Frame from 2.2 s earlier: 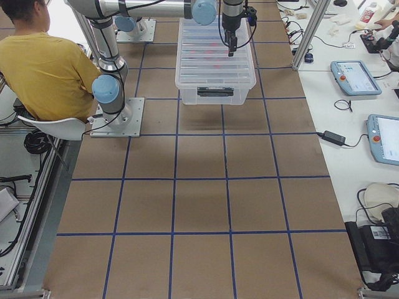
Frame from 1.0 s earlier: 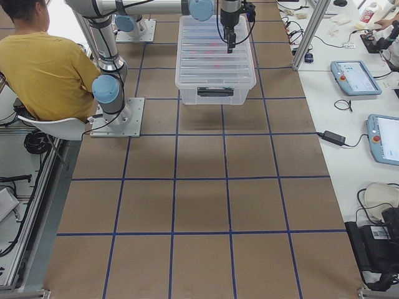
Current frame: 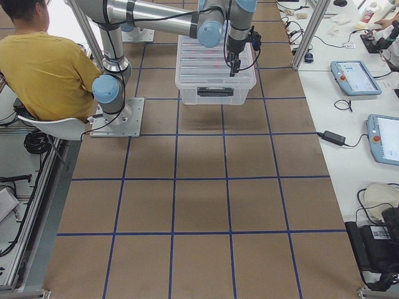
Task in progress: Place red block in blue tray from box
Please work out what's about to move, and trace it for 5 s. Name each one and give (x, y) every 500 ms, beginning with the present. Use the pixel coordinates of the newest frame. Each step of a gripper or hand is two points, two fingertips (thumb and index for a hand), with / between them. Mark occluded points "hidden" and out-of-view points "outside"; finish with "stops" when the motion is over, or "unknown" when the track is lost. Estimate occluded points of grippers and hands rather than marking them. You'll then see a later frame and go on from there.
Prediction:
clear plastic box lid: (215, 52) (215, 52) (215, 52) (215, 53) (214, 54) (214, 57) (214, 61) (214, 65) (214, 69) (214, 72) (214, 75)
robot's left gripper: outside outside outside outside outside outside outside outside outside outside outside/(213, 6)
robot's right gripper: (229, 62)/(232, 76) (226, 77)/(228, 91) (223, 80)/(226, 94) (222, 83)/(224, 97) (221, 88)/(223, 102) (220, 92)/(223, 106) (219, 99)/(222, 113) (219, 104)/(222, 118) (217, 109)/(220, 125) (216, 114)/(219, 129) (216, 115)/(219, 131)

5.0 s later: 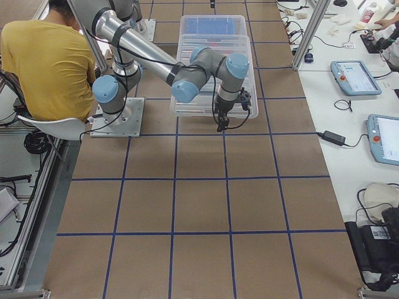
robot's left gripper: outside/(213, 7) (215, 10)/(214, 17) (216, 19)/(215, 27) (216, 26)/(216, 34) (216, 28)/(215, 37) (217, 32)/(216, 40) (216, 36)/(215, 45) (216, 39)/(214, 47) (217, 40)/(213, 48) stops
robot's right gripper: (216, 115)/(219, 131) (216, 116)/(219, 131) (216, 115)/(220, 131) (224, 104)/(227, 120) (228, 75)/(230, 89) (226, 62)/(228, 76) (226, 61)/(228, 75) (226, 56)/(228, 70) (222, 49)/(224, 63) (218, 41)/(219, 55) (218, 41)/(221, 54)

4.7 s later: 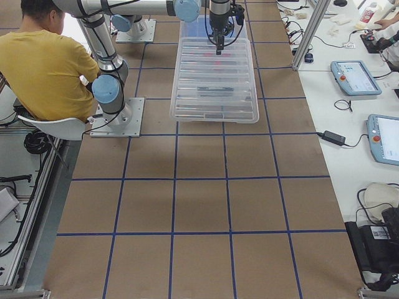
red block: (211, 45) (211, 45) (211, 45) (211, 45) (211, 45) hidden hidden (208, 25) (208, 16) hidden hidden
robot's left gripper: (218, 40)/(211, 47) (219, 41)/(210, 47) (218, 42)/(210, 48) (215, 46)/(212, 48) (215, 46)/(213, 48) (218, 41)/(216, 44) (219, 33)/(217, 36) (213, 23)/(212, 26) (212, 14)/(211, 17) (216, 6)/(215, 9) (215, 10)/(215, 12)
robot's right gripper: (216, 41)/(219, 54) (219, 41)/(223, 54) (220, 40)/(224, 54) (221, 40)/(224, 53) (222, 40)/(225, 53) stops

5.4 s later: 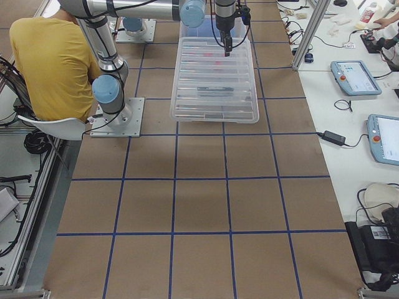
person's hand: (377, 29)/(373, 22) (377, 29)/(374, 23) (376, 29)/(373, 22) (376, 29)/(373, 22) (378, 29)/(375, 23) (381, 29)/(378, 24) (384, 29)/(381, 25) (383, 29)/(380, 25) (382, 29)/(379, 24) stops
robot's left gripper: (215, 15)/(215, 18) (218, 12)/(218, 19) (221, 2)/(220, 10) outside outside outside stops
robot's right gripper: (224, 42)/(227, 56) (224, 43)/(228, 57) (224, 43)/(228, 57) (224, 44)/(228, 57) (224, 44)/(228, 57) (224, 44)/(228, 57) (224, 44)/(228, 58) (224, 44)/(228, 58) (224, 44)/(228, 58) (225, 46)/(228, 59) (225, 53)/(227, 67)

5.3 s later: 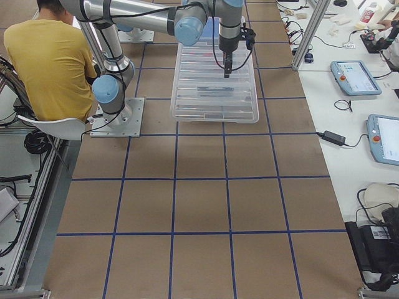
clear plastic box lid: (214, 80) (214, 80) (214, 80) (214, 80) (214, 80) (214, 80) (215, 76) (216, 71) (216, 66) (216, 63) (216, 59)
robot's right gripper: (226, 63)/(227, 78) (219, 93)/(220, 109) (211, 116)/(211, 133) (210, 122)/(210, 139) (209, 125)/(208, 142) (209, 123)/(209, 140) (210, 120)/(209, 137) (212, 113)/(212, 130) (215, 107)/(214, 124) (216, 101)/(215, 117) (213, 98)/(212, 114)

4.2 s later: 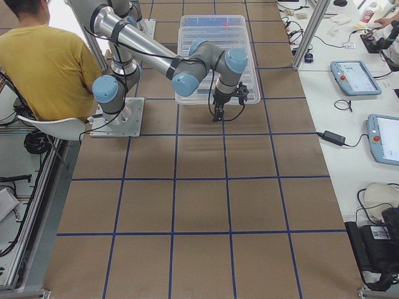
clear plastic box lid: (216, 65) (216, 62) (216, 58) (215, 55) stops
robot's right gripper: (215, 105)/(215, 121) (215, 100)/(215, 116) (212, 97)/(211, 113) (213, 94)/(212, 110) (214, 92)/(213, 107) (219, 90)/(218, 105) (228, 65)/(229, 80) (221, 44)/(222, 57) (216, 44)/(218, 57) (220, 41)/(222, 53) (222, 41)/(224, 54)

